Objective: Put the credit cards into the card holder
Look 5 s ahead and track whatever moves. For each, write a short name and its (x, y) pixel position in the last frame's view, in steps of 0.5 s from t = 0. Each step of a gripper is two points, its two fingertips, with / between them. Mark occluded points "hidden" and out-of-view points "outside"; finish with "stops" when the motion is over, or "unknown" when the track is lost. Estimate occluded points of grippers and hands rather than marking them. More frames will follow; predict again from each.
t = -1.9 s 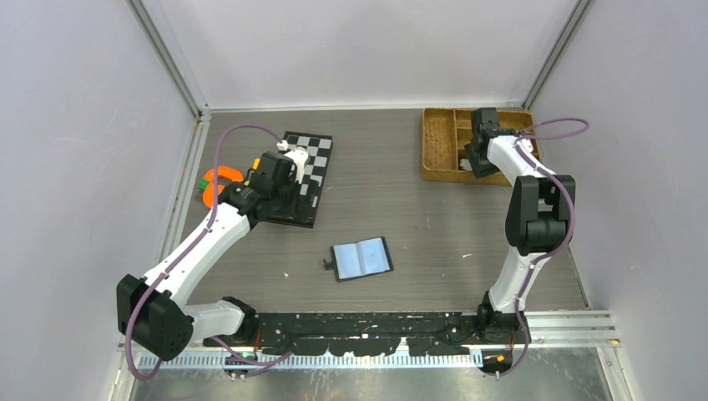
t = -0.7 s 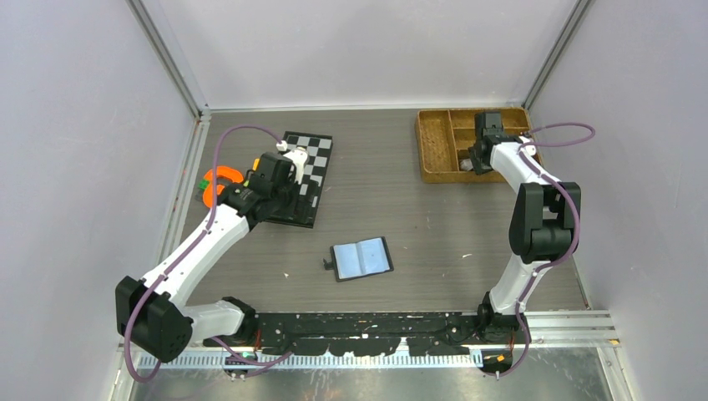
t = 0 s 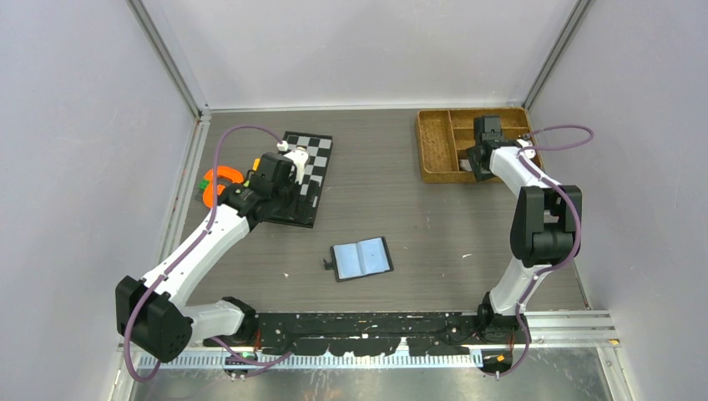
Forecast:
robot's right gripper: (475, 160)/(480, 175) (479, 164)/(480, 169) (480, 168)/(481, 172) (480, 168)/(481, 172) (479, 169)/(480, 172) (479, 169)/(479, 169) (483, 166)/(483, 166) (487, 164)/(487, 164) (493, 160)/(493, 160) (499, 151)/(499, 151) (504, 144)/(504, 144)

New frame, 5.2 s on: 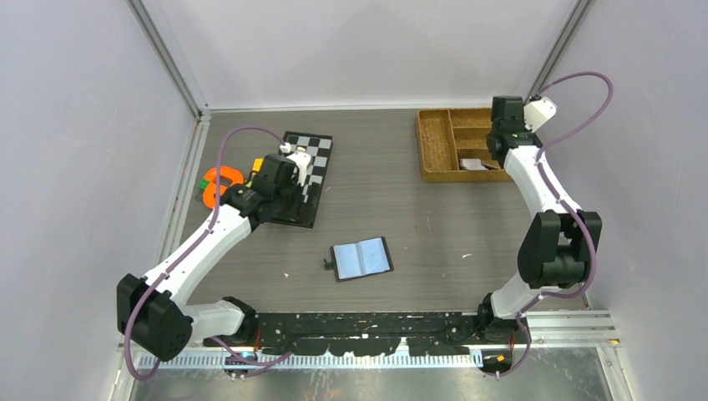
robot's right gripper: (506, 140)/(506, 140) (505, 152)/(511, 162) (498, 164)/(500, 172) (496, 168)/(498, 174) (498, 166)/(498, 166) (501, 160)/(501, 160) (501, 159)/(501, 160) (488, 158)/(497, 173) (487, 169)/(490, 176) (483, 167)/(484, 171) (480, 168)/(480, 172)

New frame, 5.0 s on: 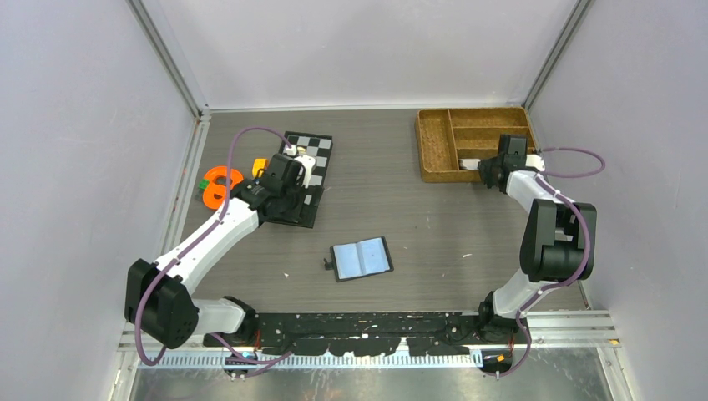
silver credit card: (473, 164) (473, 164) (472, 163) (472, 162) (472, 162) (472, 162) (472, 162) (472, 162) (472, 163) (479, 158) (494, 142)
robot's right gripper: (479, 168)/(480, 172) (476, 168)/(477, 171) (473, 169)/(474, 173) (475, 169)/(475, 169) (479, 168)/(479, 168) (483, 168)/(483, 168) (480, 168)/(480, 168) (486, 167)/(486, 167) (495, 168)/(495, 168) (517, 162)/(517, 162) (498, 146)/(498, 146)

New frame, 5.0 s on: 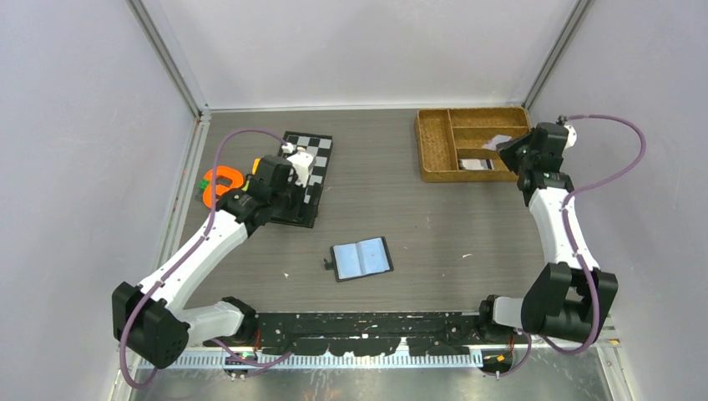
silver credit card: (497, 142) (427, 152) (385, 179) (424, 154) (472, 145) (482, 146) (479, 148) (476, 152) (473, 159) stops
robot's left gripper: (291, 202)/(317, 213) (328, 205)/(345, 219) (333, 207)/(348, 221) (328, 202)/(345, 215) (324, 199)/(343, 213) stops
robot's right gripper: (498, 147)/(498, 147) (419, 160)/(419, 160) (399, 180)/(399, 180) (447, 145)/(447, 145) (491, 144)/(491, 144) (487, 150)/(487, 150) (481, 154)/(481, 154) (480, 151)/(481, 152) (484, 144)/(486, 147) (488, 143)/(492, 152) (483, 152)/(486, 158)

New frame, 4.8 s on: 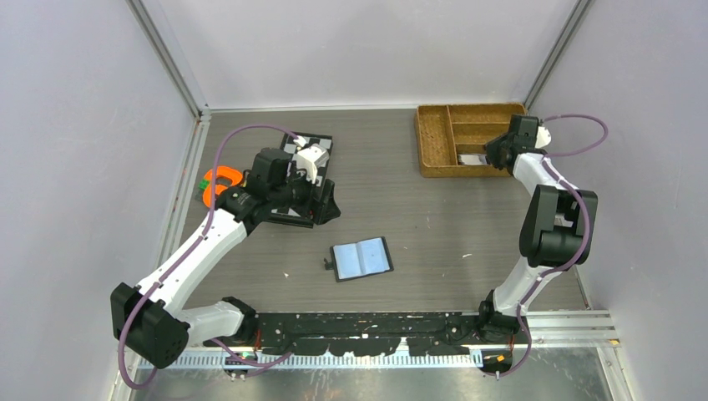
silver credit card: (472, 160) (472, 160) (472, 160) (473, 158) (480, 152) (462, 154) (421, 165) (389, 178) (378, 185) (369, 194) (365, 203)
robot's left gripper: (320, 199)/(340, 212) (320, 199)/(340, 213) (319, 199)/(340, 213) (319, 199)/(340, 213) (317, 199)/(338, 212) (314, 199)/(336, 212) (315, 199)/(337, 212) (328, 205)/(347, 216) (343, 204)/(358, 211) (347, 201)/(361, 206) (358, 203)/(361, 205)
robot's right gripper: (485, 149)/(489, 155) (483, 151)/(486, 156) (483, 154)/(484, 155) (484, 154)/(484, 154) (493, 146)/(493, 146) (499, 131)/(499, 131) (457, 137)/(457, 137) (402, 169)/(402, 169) (392, 172)/(392, 172) (382, 179)/(382, 179) (377, 182)/(377, 182)

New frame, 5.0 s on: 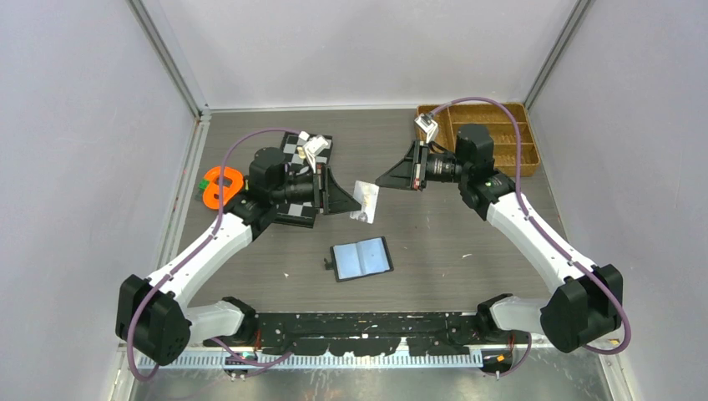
silver credit card: (364, 202) (371, 211) (368, 206) (366, 203) (367, 204) (368, 212) (367, 237) (366, 250) (365, 253) (365, 256) (367, 259)
robot's left gripper: (357, 203)/(361, 205) (360, 210)/(360, 210) (357, 206)/(357, 206) (355, 202)/(355, 202) (355, 200)/(355, 200) (336, 212)/(348, 211) (316, 254)/(334, 248) (320, 258)/(338, 253) (329, 255)/(340, 253) (334, 253)/(339, 253) (336, 253)/(338, 253)
robot's right gripper: (377, 182)/(377, 182) (377, 183)/(377, 183) (375, 190)/(382, 193) (371, 197)/(375, 199) (371, 200)/(372, 201) (377, 207)/(377, 207) (374, 241)/(374, 241) (369, 244)/(369, 244) (369, 249)/(369, 249) (367, 252)/(367, 252) (369, 255)/(369, 255)

